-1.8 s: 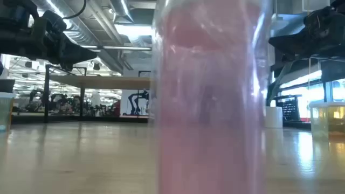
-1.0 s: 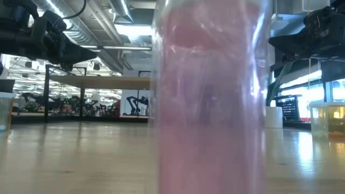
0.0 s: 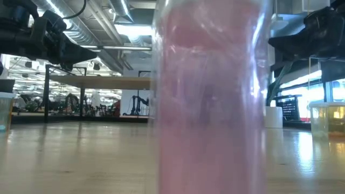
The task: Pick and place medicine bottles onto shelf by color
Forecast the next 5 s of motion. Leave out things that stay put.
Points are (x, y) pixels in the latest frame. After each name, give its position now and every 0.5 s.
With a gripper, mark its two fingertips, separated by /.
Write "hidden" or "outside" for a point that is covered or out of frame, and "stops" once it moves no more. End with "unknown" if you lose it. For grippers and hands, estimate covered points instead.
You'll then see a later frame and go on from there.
robot's left gripper: (97, 56)/(97, 56) (97, 56)/(97, 56) (97, 56)/(97, 56) (97, 56)/(97, 56) (97, 51)/(97, 51) (95, 16)/(95, 16) (112, 1)/(112, 1) (110, 4)/(110, 4) (104, 7)/(104, 7) (101, 10)/(101, 10) (100, 10)/(100, 10)
robot's right gripper: (269, 40)/(268, 41) (271, 26)/(270, 27) (265, 21)/(265, 21) (252, 26)/(252, 26) (241, 24)/(241, 24) (239, 26)/(239, 26) (239, 20)/(239, 20) (231, 25)/(231, 26) (222, 18)/(218, 26) (215, 5)/(206, 18) (205, 29)/(194, 38)

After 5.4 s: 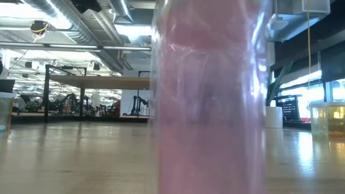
robot's right gripper: (194, 41)/(182, 48) (179, 71)/(167, 75) (179, 92)/(168, 93) (178, 95)/(167, 95) (178, 106)/(166, 105) (176, 106)/(168, 105) (171, 104)/(167, 104) (163, 93)/(160, 94) (148, 54)/(147, 58) (141, 23)/(143, 29) (149, 16)/(152, 20)

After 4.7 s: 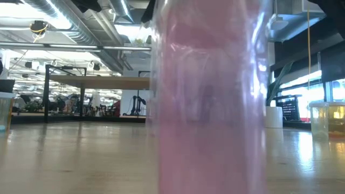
robot's left gripper: (100, 10)/(100, 10) (102, 13)/(102, 13) (105, 16)/(105, 16) (105, 17)/(105, 17) (107, 14)/(107, 14) (107, 14)/(107, 14) (107, 14)/(107, 14) (107, 14)/(107, 14) (107, 14)/(107, 14) (110, 18)/(110, 18) (110, 18)/(110, 18)
robot's right gripper: (144, 19)/(146, 25) (156, 25)/(159, 28) (162, 57)/(166, 58) (165, 66)/(168, 67) (167, 61)/(171, 62) (167, 64)/(170, 65) (167, 66)/(170, 67) stops

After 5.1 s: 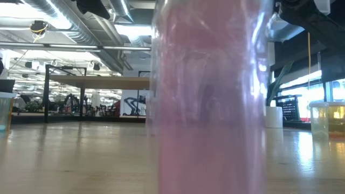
robot's left gripper: (110, 18)/(110, 18) (110, 18)/(110, 18) (110, 18)/(110, 18) (110, 18)/(110, 18) (101, 19)/(101, 19) (63, 19)/(63, 19) (15, 22)/(15, 22) outside outside (9, 38)/(9, 38) (21, 40)/(2, 26)
robot's right gripper: (166, 68)/(169, 69) (166, 68)/(170, 69) (166, 68)/(170, 69) (166, 62)/(170, 63) (166, 35)/(169, 38) outside/(171, 3) outside outside stops

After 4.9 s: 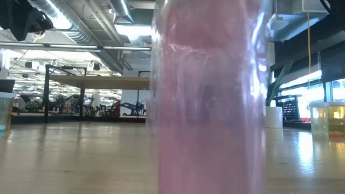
clear bluish pill container with white lid: (4, 112) (4, 112) (4, 112) (3, 112) (3, 113) (3, 113) (4, 113) (7, 112) (17, 89) (36, 48) (68, 29)
robot's left gripper: (19, 39)/(4, 28) (16, 64)/outside (13, 82)/outside (14, 93)/outside (14, 102)/outside (15, 105)/outside (11, 104)/outside (11, 104)/(3, 102) (21, 86)/(14, 83) (39, 39)/(34, 32) (71, 21)/(69, 16)

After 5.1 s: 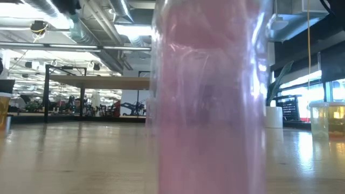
clear bluish pill container with white lid: (75, 26) (109, 25) (119, 51) (125, 56) (131, 60) (137, 65) (140, 67) stops
robot's left gripper: (78, 20)/(76, 15) (111, 23)/(110, 20) (121, 49)/(121, 48) (126, 53)/(126, 52) (131, 59)/(131, 58) (139, 64)/(139, 63) (143, 67)/(143, 66) (143, 70)/(143, 69) stops

